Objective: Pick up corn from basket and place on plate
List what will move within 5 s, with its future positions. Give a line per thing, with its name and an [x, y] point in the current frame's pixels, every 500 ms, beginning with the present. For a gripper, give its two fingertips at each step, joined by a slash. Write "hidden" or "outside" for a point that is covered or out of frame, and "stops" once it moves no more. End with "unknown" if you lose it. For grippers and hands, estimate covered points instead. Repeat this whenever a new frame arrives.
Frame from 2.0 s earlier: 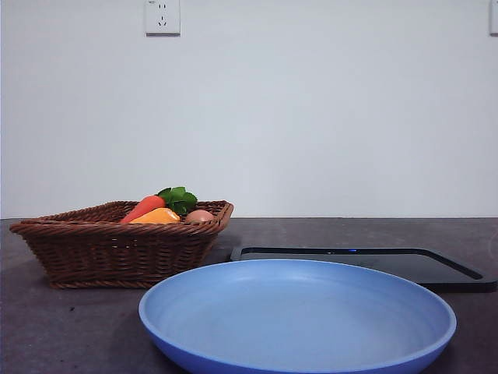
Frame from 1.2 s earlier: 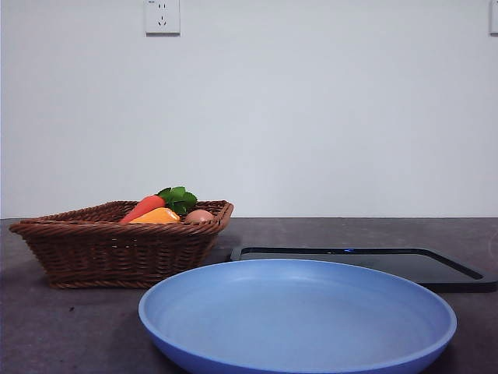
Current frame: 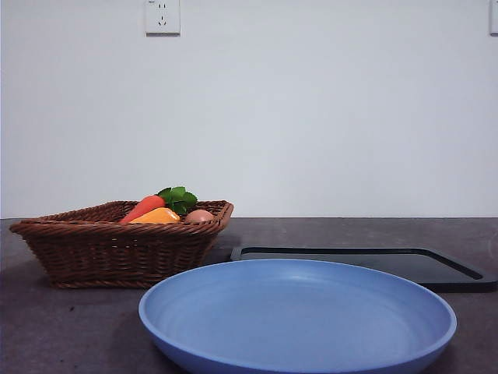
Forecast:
blue plate: [297, 321] [297, 321] [297, 321] [297, 321] [296, 321] [347, 185] [364, 105] [364, 105] [359, 118] [321, 151] [270, 163]
orange-yellow corn cob: [143, 229] [143, 229] [143, 229] [143, 229] [143, 229] [143, 229] [143, 229] [143, 229] [139, 211] [156, 124] [222, 67]
left gripper: outside outside outside outside outside [26, 128]/[76, 92] [114, 198]/[164, 185] [113, 245]/[165, 236] [112, 226]/[152, 226] [131, 134]/[173, 133] [188, 84]/[242, 66]
right gripper: outside [467, 85]/[496, 115] [419, 186]/[458, 212] [383, 290]/[421, 300] [391, 301]/[400, 301] [444, 160]/[454, 166] [459, 99]/[469, 107] [460, 100]/[470, 108] [453, 108]/[463, 115] [413, 140]/[422, 144] [355, 165]/[366, 167]

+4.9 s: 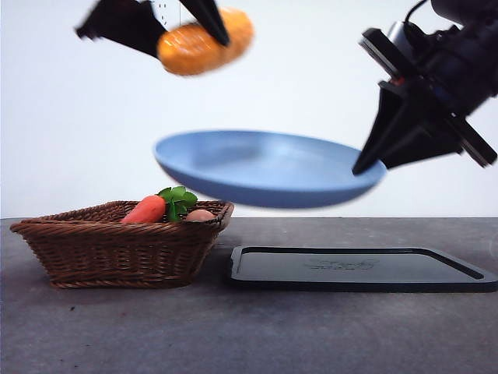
blue plate: [270, 169] [269, 150] [277, 158] [317, 209] [335, 244] [335, 252] stops
orange-yellow corn cob: [205, 41] [263, 130] [304, 147] [336, 204] [348, 239] [348, 245] stops
left gripper: [173, 61]/[226, 43] [224, 139]/[283, 121] [238, 82]/[295, 36] [243, 47]/[299, 10] [246, 32]/[300, 0] [244, 33]/[298, 0] [244, 32]/[298, 0] [252, 21]/[292, 0] [263, 12]/[289, 0] outside outside
right gripper: [356, 172]/[366, 174] [354, 149]/[366, 152] [368, 149]/[379, 153] [392, 203]/[401, 207] [405, 241]/[413, 244] [404, 208]/[424, 218] [433, 78]/[460, 99] outside outside outside outside

